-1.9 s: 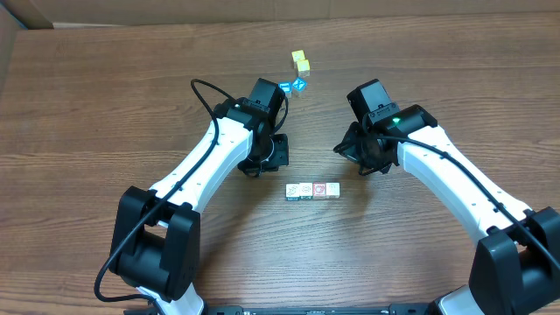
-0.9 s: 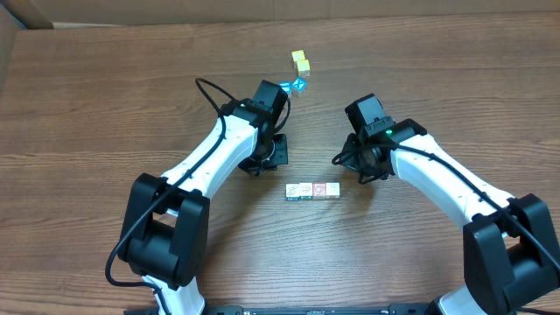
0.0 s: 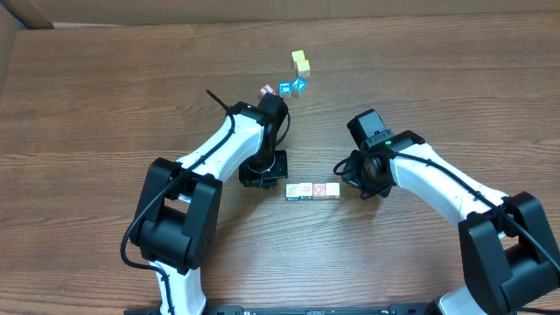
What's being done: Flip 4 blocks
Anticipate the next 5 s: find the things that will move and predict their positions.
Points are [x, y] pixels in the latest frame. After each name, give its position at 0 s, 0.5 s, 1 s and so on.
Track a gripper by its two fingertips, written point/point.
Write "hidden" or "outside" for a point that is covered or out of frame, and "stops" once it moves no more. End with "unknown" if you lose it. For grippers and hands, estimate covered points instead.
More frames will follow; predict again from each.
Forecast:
white block with dark drawing: [292, 192] [292, 192] [292, 192] [292, 192] [293, 192] [294, 191] [292, 188] [291, 183] [290, 175] [286, 169] [285, 169]
white block with oval mark: [306, 192] [306, 192] [306, 192] [306, 192] [307, 191] [306, 191] [304, 190] [302, 187] [299, 182] [286, 179] [282, 182]
red letter block: [319, 191] [319, 191] [319, 191] [319, 191] [320, 191] [320, 191] [317, 192] [315, 192] [308, 190] [284, 191] [268, 198]
plain white block: [333, 191] [333, 191] [333, 191] [333, 191] [334, 191] [334, 191] [331, 194] [327, 196] [317, 200] [291, 207] [282, 212]
robot's left gripper: [272, 187]/[272, 187] [275, 192]/[275, 192] [280, 191]/[280, 191] [281, 191]/[282, 191] [283, 190]/[284, 190] [284, 189]/[284, 189] [286, 186]/[286, 186] [282, 178]/[282, 178] [287, 163]/[287, 163] [284, 156]/[284, 156] [284, 155]/[284, 155]
robot's right gripper: [357, 183]/[357, 183] [352, 190]/[352, 190] [348, 191]/[348, 191] [347, 191]/[347, 191] [347, 191]/[347, 191] [346, 192]/[346, 192] [344, 193]/[344, 193] [336, 198]/[336, 198] [329, 205]/[329, 205] [304, 209]/[306, 212] [304, 212]/[304, 212]

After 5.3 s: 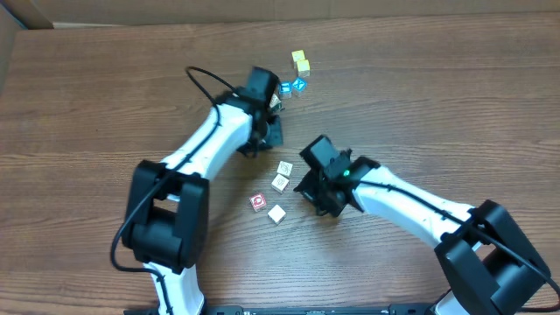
robot's left gripper: [265, 142]/[265, 142] [238, 153]/[238, 153] [234, 177]/[234, 177] [252, 162]/[252, 162] [269, 160]/[269, 160] [265, 175]/[265, 175] [271, 183]/[271, 183] [274, 182]/[274, 182] [275, 179]/[275, 179] [271, 181]/[271, 181] [269, 165]/[269, 165]
robot's right gripper: [311, 197]/[311, 197] [309, 178]/[313, 179] [280, 206]/[286, 206] [287, 197]/[291, 198] [300, 179]/[300, 179] [298, 188]/[298, 188] [296, 187]/[296, 187] [294, 184]/[294, 184] [294, 181]/[295, 181] stops

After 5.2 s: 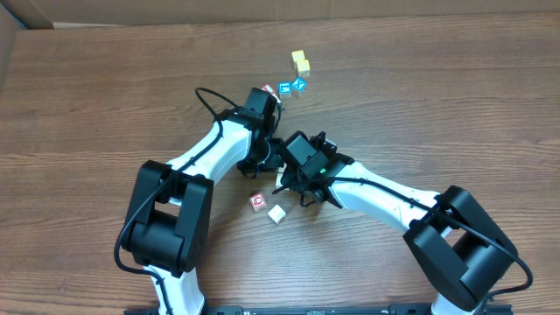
robot's left gripper: [273, 166]/[273, 166] [273, 167]/[273, 167] [272, 168]/[273, 168] [270, 167]/[270, 167] [243, 151]/[243, 151] [239, 157]/[239, 157] stops
robot's right gripper: [298, 179]/[299, 179] [302, 162]/[302, 162] [295, 167]/[295, 167] [306, 172]/[306, 172] [275, 199]/[294, 204] [275, 209]/[291, 214] [280, 201]/[290, 204] [281, 191]/[293, 194] stops

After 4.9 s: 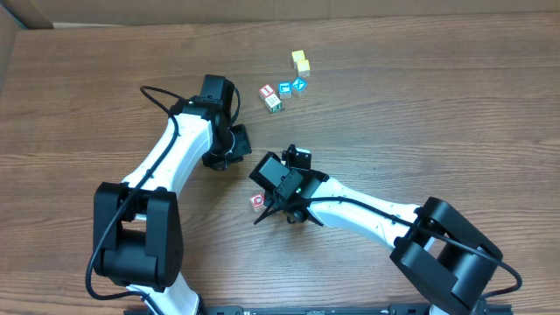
robot's left gripper: [238, 157]/[239, 157] [238, 157]/[239, 157] [238, 157]/[239, 157] [238, 157]/[239, 157] [232, 155]/[235, 155] [222, 155]/[227, 153] [221, 155]/[227, 153] [220, 158]/[226, 156] [218, 158]/[225, 155] stops
robot's right gripper: [278, 191]/[290, 193] [279, 187]/[290, 189] [277, 187]/[293, 188] [276, 179]/[296, 181] [263, 184]/[286, 184] [247, 200]/[268, 190] [246, 205]/[264, 194] [248, 209]/[262, 200] [251, 209]/[263, 203] [253, 210]/[264, 205] [270, 217]/[280, 215]

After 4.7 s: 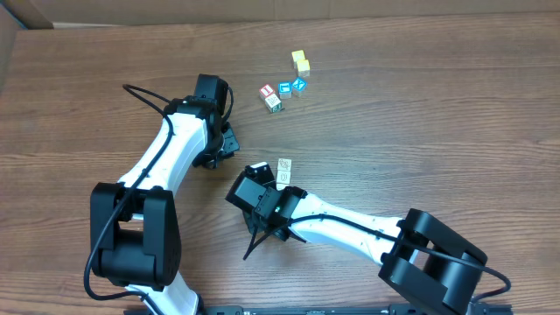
robot's left gripper: [214, 157]/[223, 154] [214, 157]/[223, 154] [214, 157]/[223, 154] [214, 158]/[223, 154] [214, 158]/[223, 155] [214, 158]/[223, 155] [239, 136]/[239, 136] [281, 126]/[281, 126] [283, 139]/[283, 139] [282, 144]/[282, 144] [284, 145]/[284, 145]
robot's right gripper: [258, 211]/[268, 208] [274, 216]/[284, 215] [279, 211]/[289, 212] [276, 209]/[286, 210] [275, 208]/[286, 209] [277, 203]/[292, 205] [279, 201]/[288, 202] [280, 213]/[280, 213] [283, 223]/[283, 223] [284, 221]/[284, 221] [285, 218]/[285, 218]

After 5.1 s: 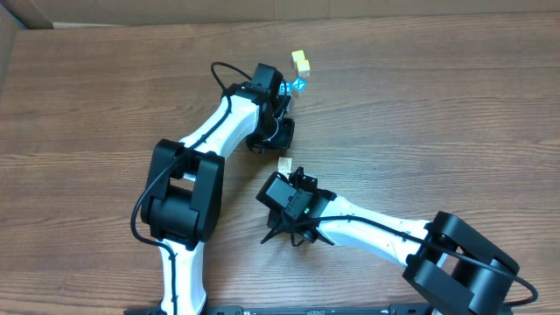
robot's left gripper: [284, 145]/[284, 145] [283, 152]/[283, 152] [282, 155]/[282, 155] [281, 157]/[281, 157] [280, 158]/[280, 158] [280, 155]/[280, 155] [279, 156]/[281, 155] [279, 152]/[283, 151] [273, 130]/[273, 130] [245, 152]/[245, 152] [221, 127]/[223, 127]
robot's right gripper: [285, 218]/[285, 218] [285, 216]/[285, 216] [286, 215]/[286, 215] [286, 216]/[286, 216] [288, 216]/[288, 216] [286, 215]/[290, 216] [287, 215]/[287, 215] [289, 218]/[289, 218] [290, 214]/[290, 214] [331, 179]/[332, 180] [369, 148]/[406, 162]

